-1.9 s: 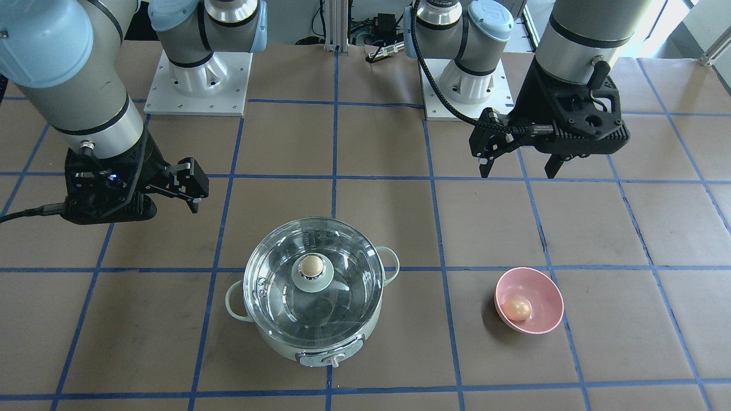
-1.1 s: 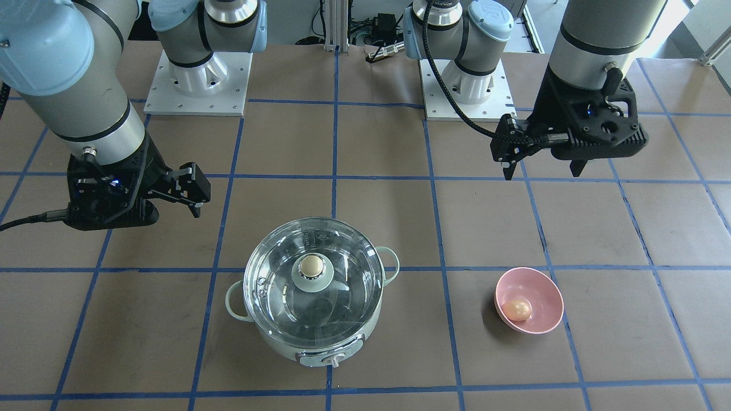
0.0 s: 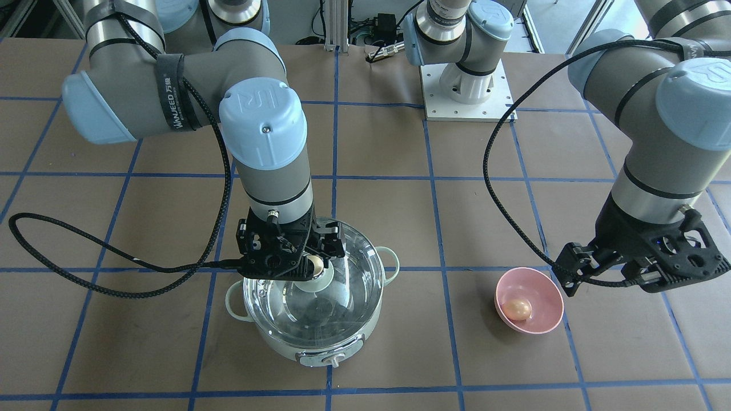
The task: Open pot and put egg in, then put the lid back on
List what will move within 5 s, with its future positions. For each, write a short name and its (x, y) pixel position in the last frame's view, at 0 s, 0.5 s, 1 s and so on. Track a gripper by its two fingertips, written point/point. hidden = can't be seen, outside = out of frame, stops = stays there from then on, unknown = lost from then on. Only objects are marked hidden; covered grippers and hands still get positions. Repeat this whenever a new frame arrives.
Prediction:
glass pot lid with knob: (313, 281) (313, 281) (314, 280) (313, 278) (277, 262) (230, 250) (159, 249) (144, 248) stops
robot's left gripper: (624, 278)/(569, 291) (610, 273)/(569, 301) (566, 263)/(551, 304) (548, 269)/(542, 312) (543, 284)/(539, 327) (540, 277)/(539, 319) (530, 275)/(530, 317) (527, 276)/(527, 318) (523, 279)/(524, 320) stops
robot's right gripper: (324, 268)/(270, 265) (338, 281)/(289, 277) (331, 280)/(293, 277) (327, 269)/(299, 267) (305, 247)/(276, 247) (234, 238)/(203, 241) (161, 236)/(128, 242) (154, 233)/(121, 240) stops

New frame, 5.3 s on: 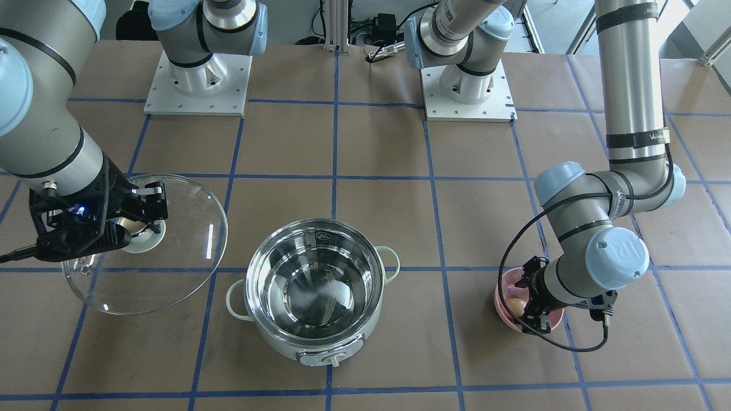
brown egg: (517, 307) (516, 305) (515, 303) hidden hidden hidden hidden (369, 260) (357, 270) (344, 280) (334, 288)
robot's left gripper: (521, 286)/(521, 324) (510, 296)/(510, 320) (510, 298)/(510, 319) (512, 298)/(511, 319) (522, 294)/(521, 315) (514, 269)/(513, 292) (435, 260)/(436, 284) (347, 253)/(348, 277) (322, 261)/(322, 285) (324, 268)/(323, 290) (323, 281)/(322, 304)

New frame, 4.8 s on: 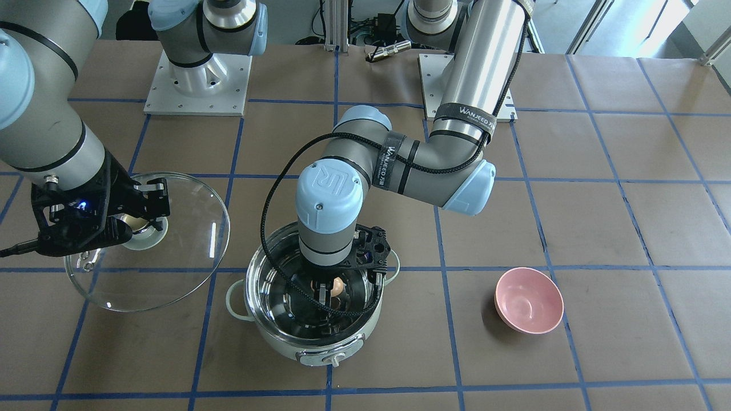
glass pot lid with knob: (147, 242) (147, 242) (148, 242) (149, 241) (150, 241) (150, 241) (166, 239) (193, 241) (237, 251) (280, 262) (312, 271)
brown egg: (335, 287) (333, 291) (332, 292) (330, 293) (329, 295) (328, 296) (322, 303) (317, 311) (317, 317) (317, 323) (316, 328)
robot's left gripper: (324, 277)/(323, 300) (322, 282)/(321, 305) (322, 282)/(321, 305) (320, 286)/(319, 308) (320, 283)/(319, 308) (321, 278)/(317, 308) (331, 252)/(325, 282) (398, 225)/(393, 257) (512, 204)/(503, 239) (595, 193)/(565, 229) (589, 178)/(544, 202)
robot's right gripper: (159, 229)/(126, 235) (159, 228)/(126, 235) (160, 228)/(127, 235) (161, 228)/(128, 235) (161, 229)/(128, 236) (161, 229)/(128, 235) (165, 227)/(133, 233) (216, 225)/(184, 230) (275, 229)/(244, 234) (314, 248)/(285, 252) (325, 260)/(297, 264)

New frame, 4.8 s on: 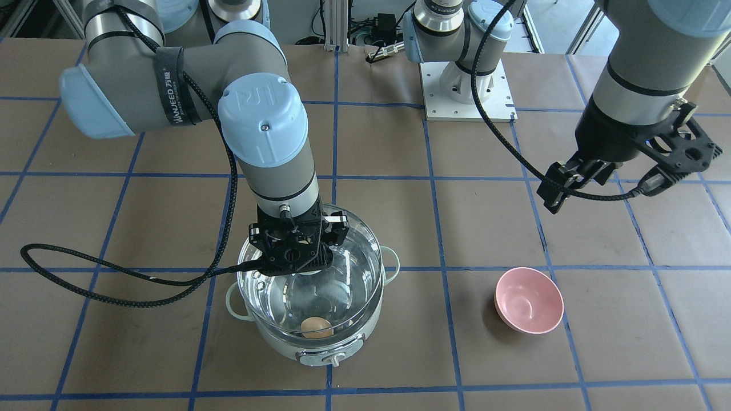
robot's left gripper: (598, 185)/(556, 213) (583, 175)/(533, 191) (575, 197)/(520, 201) (554, 201)/(497, 200) (541, 203)/(482, 200) (542, 203)/(483, 200) (541, 203)/(483, 200) (541, 203)/(482, 201) (542, 203)/(482, 201) (540, 203)/(481, 201) (536, 200)/(479, 203)
robot's right gripper: (323, 257)/(294, 261) (328, 264)/(301, 268) (329, 268)/(302, 272) (329, 270)/(301, 274) (329, 272)/(301, 276) (328, 273)/(300, 276) (328, 274)/(301, 278) (328, 274)/(299, 278) (335, 263)/(282, 271) (292, 228)/(235, 233) (233, 203)/(171, 204)

